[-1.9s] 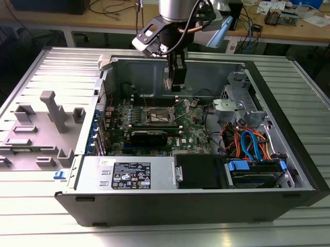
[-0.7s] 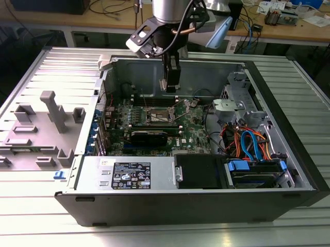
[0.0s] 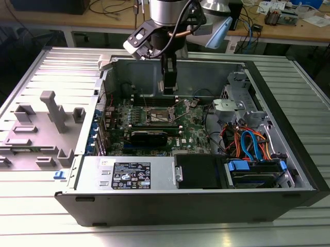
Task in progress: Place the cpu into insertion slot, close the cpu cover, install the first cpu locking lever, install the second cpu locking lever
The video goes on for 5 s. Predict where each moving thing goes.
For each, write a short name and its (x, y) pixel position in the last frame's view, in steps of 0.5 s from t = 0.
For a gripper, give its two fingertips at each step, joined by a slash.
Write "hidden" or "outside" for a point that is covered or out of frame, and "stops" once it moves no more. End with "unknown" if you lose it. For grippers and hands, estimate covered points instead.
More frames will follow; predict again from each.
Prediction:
silver CPU chip: (168, 87) (168, 88) (168, 89) (168, 89) (167, 90) (167, 91) (167, 93) (167, 93) (167, 94) (166, 94) (165, 96)
gripper: (168, 93)/(167, 82) (168, 94)/(166, 82) (168, 94)/(166, 83) (168, 94)/(166, 83) (167, 94)/(166, 83) (167, 97)/(166, 86) (167, 98)/(166, 87) stops

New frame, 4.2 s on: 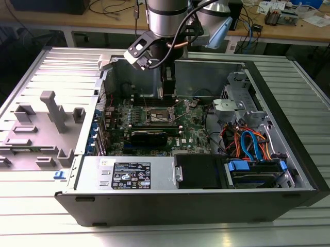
silver CPU chip: (167, 94) (166, 95) (165, 96) (164, 97) (163, 98) (163, 99) (163, 99) (163, 99) (162, 101) (161, 103) (161, 105)
gripper: (167, 99)/(166, 88) (167, 99)/(166, 88) (166, 100)/(165, 89) (163, 102)/(162, 91) (163, 104)/(162, 92) (162, 104)/(162, 93) (162, 104)/(162, 93) (162, 104)/(162, 93) (162, 107)/(161, 95) (161, 109)/(160, 98) (160, 110)/(160, 99)

